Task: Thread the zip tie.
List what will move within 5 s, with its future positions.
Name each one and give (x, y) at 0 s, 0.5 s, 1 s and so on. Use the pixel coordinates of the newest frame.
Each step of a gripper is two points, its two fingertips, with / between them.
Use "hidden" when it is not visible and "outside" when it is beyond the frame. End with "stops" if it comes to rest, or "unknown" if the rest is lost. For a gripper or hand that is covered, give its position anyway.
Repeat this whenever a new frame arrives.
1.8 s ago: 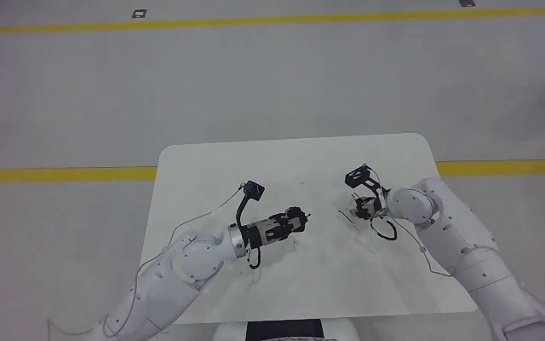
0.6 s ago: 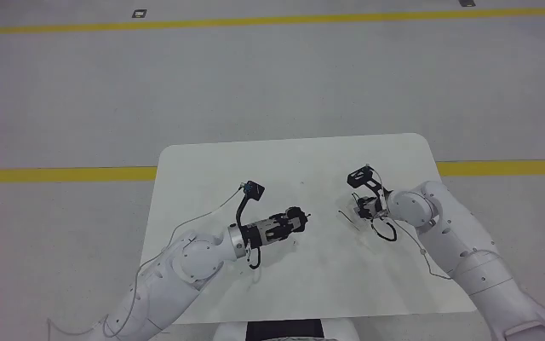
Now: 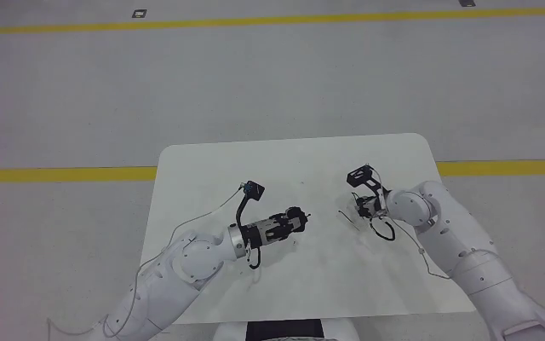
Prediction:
black zip tie: (357, 205) (356, 205) (356, 205) (358, 200) (360, 195) (358, 191) (353, 187) (349, 184) (345, 187) (337, 194) (329, 199)
right gripper: (354, 208)/(357, 205) (355, 209)/(357, 206) (353, 209)/(355, 207) (355, 203)/(357, 202) (356, 197)/(358, 195) (353, 192)/(355, 190) (348, 188)/(350, 186) (343, 185)/(346, 182) (338, 188)/(340, 186) (330, 194)/(332, 192) (322, 199)/(325, 196)

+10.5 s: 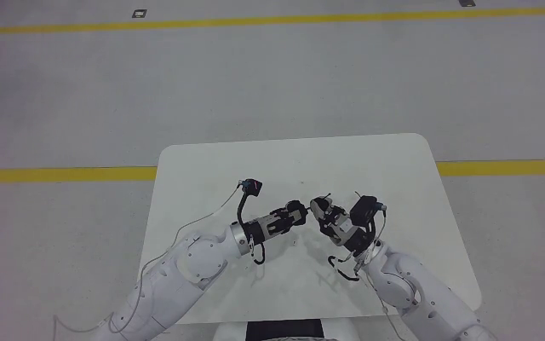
right gripper: (311, 201)/(313, 199) (310, 201)/(313, 199) (309, 202)/(312, 200) (307, 205)/(315, 201) (309, 214)/(333, 196) (315, 225)/(347, 200) (319, 225)/(354, 196) (319, 223)/(358, 191) (314, 229)/(355, 197) (310, 227)/(352, 197) (309, 219)/(351, 191)

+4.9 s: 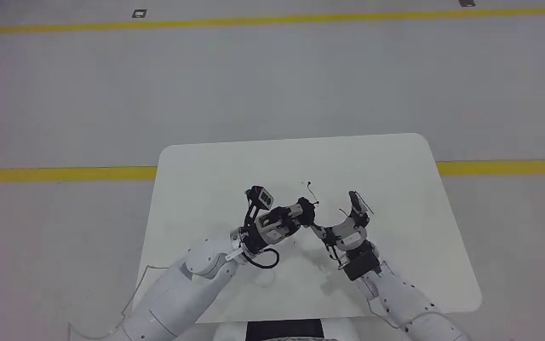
black zip tie: (315, 198) (315, 198) (315, 198) (315, 199) (316, 199) (316, 198) (316, 198) (317, 201) (316, 204) (317, 207) (318, 209)
right gripper: (307, 221)/(351, 192) (314, 211)/(349, 189) (314, 206)/(331, 193) (314, 204)/(322, 197) (314, 204)/(318, 198) (314, 203)/(317, 198) (314, 203)/(316, 199) (311, 206)/(314, 203) stops

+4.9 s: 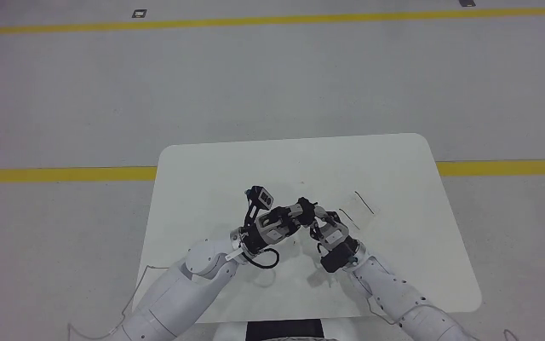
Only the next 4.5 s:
right gripper: (310, 208)/(313, 205) (310, 209)/(313, 206) (312, 209)/(324, 201) (320, 210)/(363, 187) (348, 202)/(393, 179) (358, 200)/(402, 178) stops

